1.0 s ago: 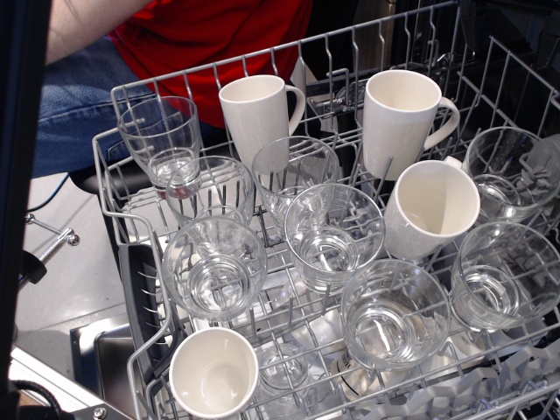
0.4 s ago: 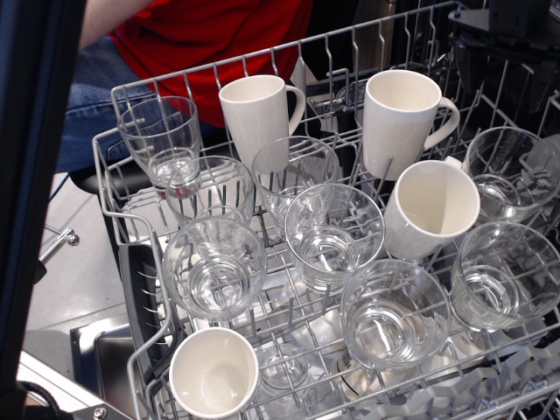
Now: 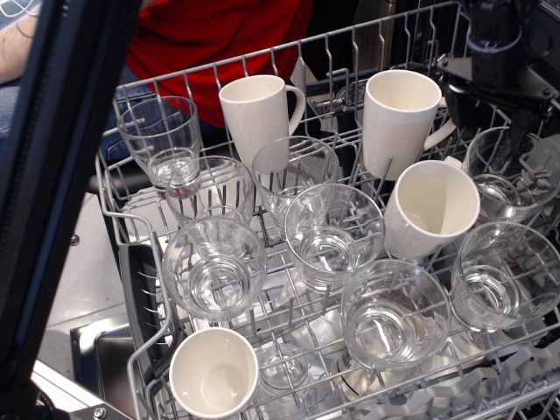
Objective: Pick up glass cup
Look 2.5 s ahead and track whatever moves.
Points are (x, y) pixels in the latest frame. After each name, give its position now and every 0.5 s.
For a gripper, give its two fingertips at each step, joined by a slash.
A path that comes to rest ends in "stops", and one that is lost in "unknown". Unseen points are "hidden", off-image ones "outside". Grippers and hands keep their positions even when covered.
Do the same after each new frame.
black robot gripper: (461, 131)/(514, 150) (464, 141)/(513, 159) (470, 150)/(519, 167) (462, 164)/(510, 181) (458, 164)/(507, 178) (467, 164)/(506, 174)

